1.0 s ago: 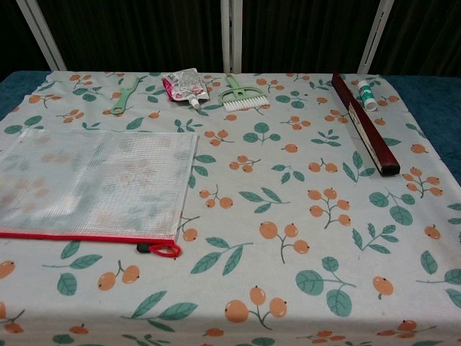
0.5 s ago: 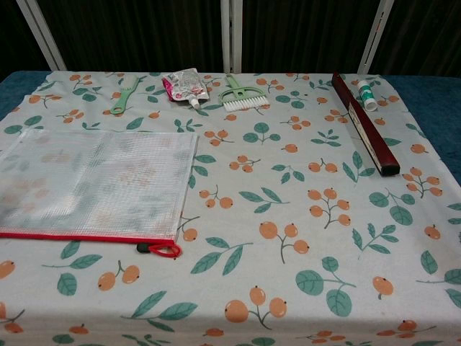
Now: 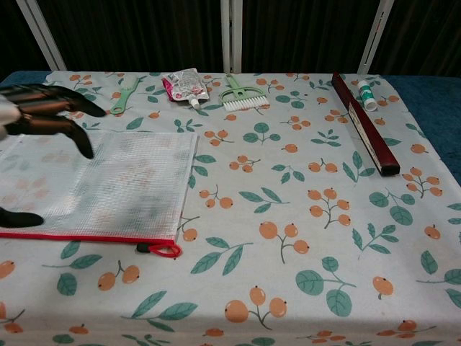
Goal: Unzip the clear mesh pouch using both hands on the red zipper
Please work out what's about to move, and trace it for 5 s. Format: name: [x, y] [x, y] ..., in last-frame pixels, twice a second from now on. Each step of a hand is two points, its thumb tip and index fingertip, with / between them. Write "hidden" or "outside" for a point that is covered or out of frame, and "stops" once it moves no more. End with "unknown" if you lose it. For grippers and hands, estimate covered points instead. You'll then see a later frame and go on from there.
clear mesh pouch with red zipper: [86, 185] [86, 185] [86, 185] [86, 185] [86, 185] [86, 183] [69, 170] [58, 158] stops
left robot hand: [42, 220]/[91, 156] [153, 259]/[187, 220] [151, 265]/[169, 239] [154, 259]/[164, 241] [159, 252]/[164, 244] [149, 224]/[151, 219] [112, 160]/[111, 153] [102, 107]/[99, 100] [91, 90]/[87, 83] [91, 87]/[87, 81] [86, 85]/[81, 79]
right robot hand: outside outside outside outside outside outside outside [283, 94]/[229, 37] [171, 119]/[129, 82] [138, 136]/[108, 112] [112, 133]/[108, 125]

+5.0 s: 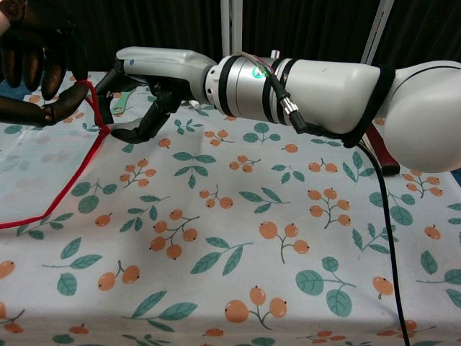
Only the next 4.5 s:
clear mesh pouch with red zipper: [55, 155] [66, 141] [118, 130] [149, 126] [183, 117] [215, 111] [218, 125] [221, 155] [228, 171] [229, 173]
left robot hand: [86, 85]/[81, 79] [76, 104]/[73, 98] [108, 122]/[105, 115] [125, 158]/[124, 152] [111, 184]/[111, 178] [84, 193]/[82, 187] [68, 193]/[66, 188] [47, 185]/[60, 126] outside outside
right robot hand: [112, 133]/[108, 125] [115, 92]/[110, 84] [164, 56]/[159, 46] [200, 50]/[195, 41] [240, 46]/[236, 37] [282, 43]/[278, 34] [299, 59]/[295, 51] [317, 146]/[278, 89] [378, 142]/[337, 94] outside

